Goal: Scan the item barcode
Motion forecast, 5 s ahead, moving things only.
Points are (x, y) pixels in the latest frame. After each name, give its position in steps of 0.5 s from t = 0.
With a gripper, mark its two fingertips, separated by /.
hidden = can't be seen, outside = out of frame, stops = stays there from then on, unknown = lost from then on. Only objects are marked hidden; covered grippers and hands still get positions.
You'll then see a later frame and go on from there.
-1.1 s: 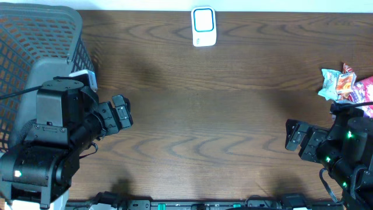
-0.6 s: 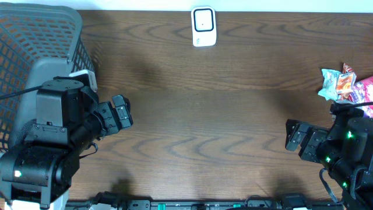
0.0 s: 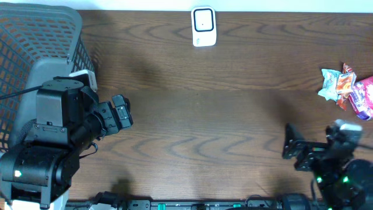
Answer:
robot's left gripper: (93, 113)/(128, 104) (93, 113)/(128, 104) (93, 113)/(128, 104) (93, 113)/(128, 104) (93, 113)/(128, 104) (93, 113)/(128, 104) (93, 113)/(128, 104) (92, 121)/(127, 113) (93, 118)/(128, 115) (94, 132)/(126, 130) (88, 121)/(119, 117)
robot's right gripper: (287, 124)/(324, 127) (275, 126)/(310, 122) (270, 119)/(303, 114) (265, 120)/(296, 116) stops

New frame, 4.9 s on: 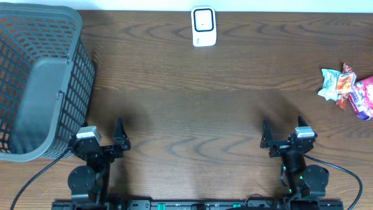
robot's left gripper: (89, 124)/(120, 120) (94, 115)/(125, 115) (97, 119)/(128, 119) stops

